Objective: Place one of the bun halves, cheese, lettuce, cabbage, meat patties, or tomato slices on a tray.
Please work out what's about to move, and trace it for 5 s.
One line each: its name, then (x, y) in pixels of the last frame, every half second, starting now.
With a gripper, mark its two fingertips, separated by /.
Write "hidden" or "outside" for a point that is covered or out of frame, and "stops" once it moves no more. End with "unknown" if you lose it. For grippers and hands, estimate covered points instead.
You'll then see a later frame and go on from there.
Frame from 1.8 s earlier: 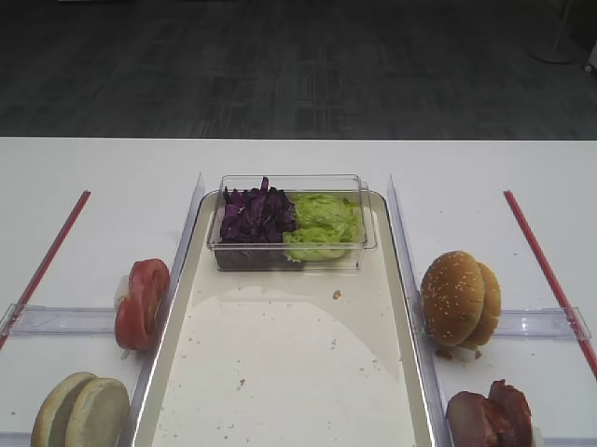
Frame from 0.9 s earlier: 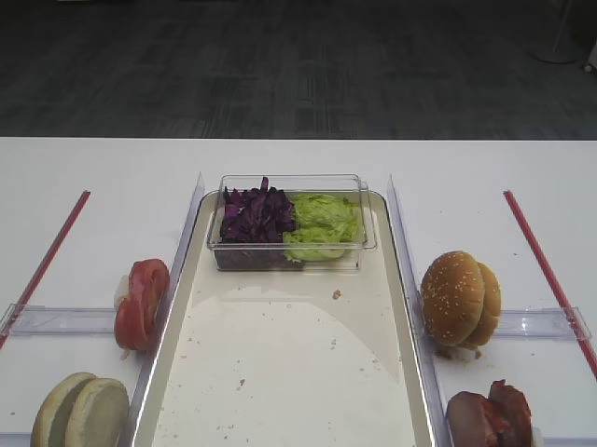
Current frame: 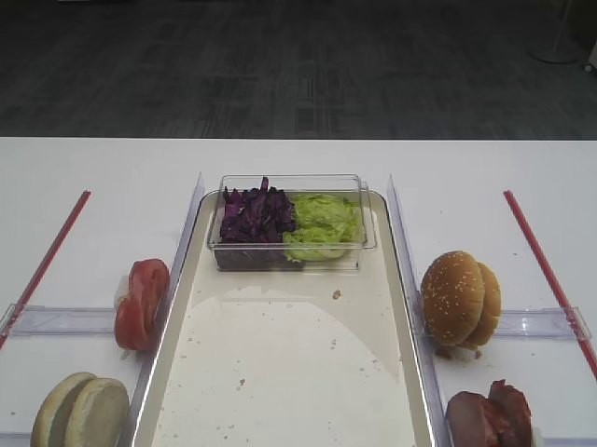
robot's left gripper: outside outside outside/(8, 315) outside outside (1, 386)/(74, 395) (26, 420)/(104, 431) (35, 434)/outside (56, 432)/(131, 445) (60, 413)/(131, 428) (65, 415)/(136, 430)

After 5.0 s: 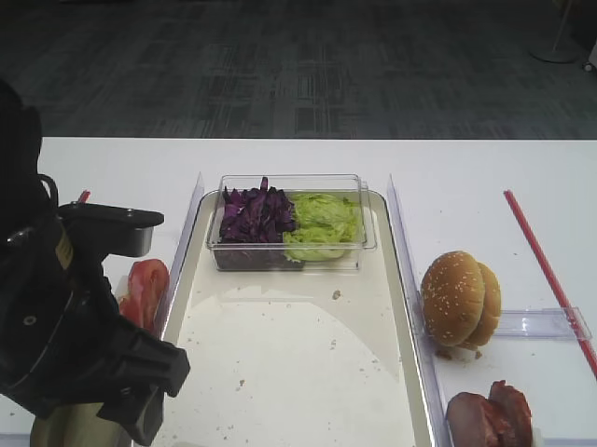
robot's left gripper: (65, 415)/(136, 430) (66, 408)/(136, 424) (76, 418)/(146, 433) (85, 422)/(153, 438) (87, 416)/(151, 432) (83, 430)/(137, 445) (86, 423)/(121, 435) (93, 424)/(113, 430) (96, 423)/(105, 425) stops

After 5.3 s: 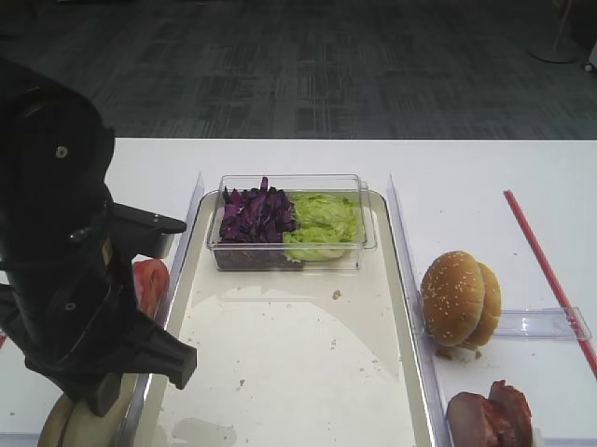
plain bun half: (98, 413) (129, 370) (165, 366) (199, 361) (226, 353) (254, 344) (271, 350) (274, 363) (279, 357) (282, 357) (283, 363)
robot's left gripper: (95, 405)/(101, 407) (124, 348)/(130, 349) (148, 333)/(154, 335) (193, 334)/(198, 335) (226, 288)/(230, 288) (250, 316)/(254, 315) (261, 336)/(264, 335) (263, 347)/(266, 346) (269, 342)/(272, 341) (270, 341)/(273, 340) (277, 349)/(282, 348)

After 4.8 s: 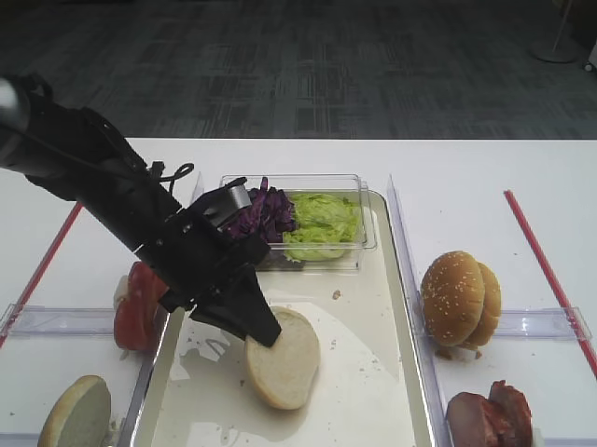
plain bun half: (283, 358) (283, 369) (281, 367) (280, 366) (286, 373) stops
robot's left gripper: (272, 342)/(275, 341) (272, 353)/(279, 350) (270, 348)/(280, 345) (265, 342)/(284, 337) (260, 340)/(286, 335) (259, 333)/(286, 329) (263, 318)/(290, 313) (240, 285)/(269, 282) (172, 211)/(207, 215) (116, 183)/(156, 191) (37, 171)/(90, 175)

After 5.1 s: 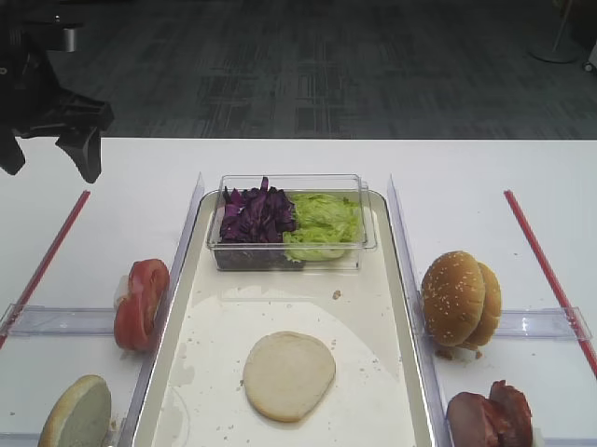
robot's left gripper: (30, 170)/(85, 175) (28, 169)/(85, 174) outside/(47, 98) outside outside outside outside outside outside outside outside

